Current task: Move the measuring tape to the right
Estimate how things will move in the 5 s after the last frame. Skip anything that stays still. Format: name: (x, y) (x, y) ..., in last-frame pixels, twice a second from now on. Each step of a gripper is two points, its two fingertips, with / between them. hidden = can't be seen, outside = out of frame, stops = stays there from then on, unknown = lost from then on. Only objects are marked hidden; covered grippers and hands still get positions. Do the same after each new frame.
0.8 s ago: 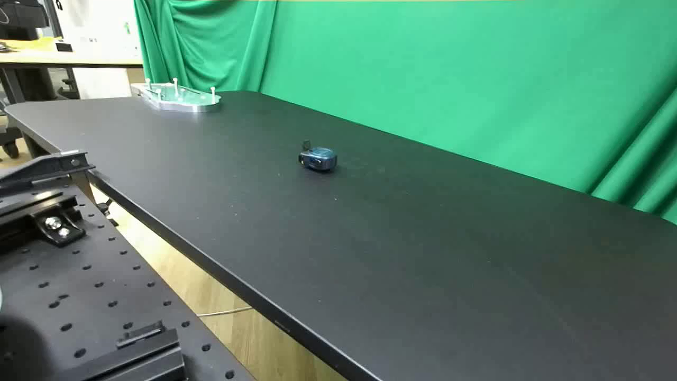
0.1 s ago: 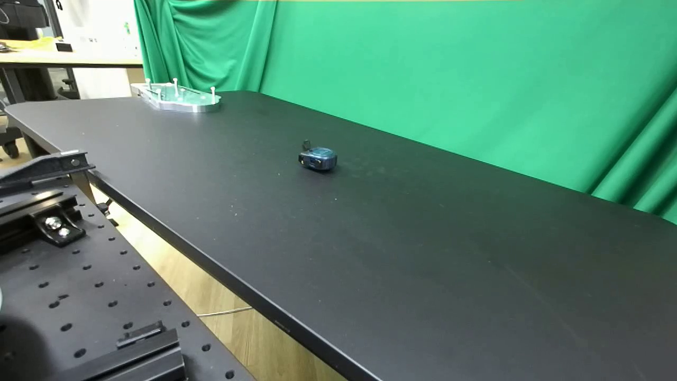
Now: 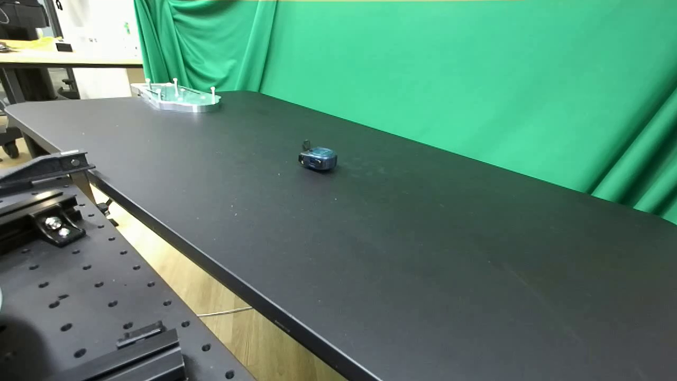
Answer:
gripper: outside outside outside (348, 55)/(297, 41) (357, 58)/(303, 49) (351, 95)/(300, 88) (341, 135)/(296, 126) (340, 156)/(297, 145) (343, 163)/(303, 151) (337, 164)/(309, 155) (340, 163)/(312, 154)

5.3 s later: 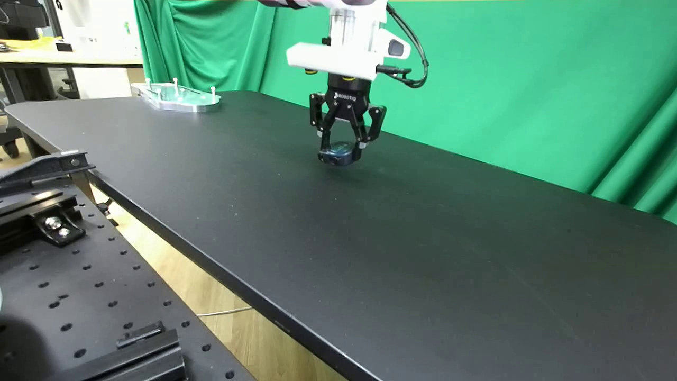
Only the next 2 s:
dark blue measuring tape: (337, 153) (367, 163) (367, 185) (371, 195) (372, 196)
gripper: (355, 160)/(326, 151) (387, 170)/(356, 159) (387, 196)/(357, 179) (394, 204)/(359, 183) (406, 191)/(362, 168)

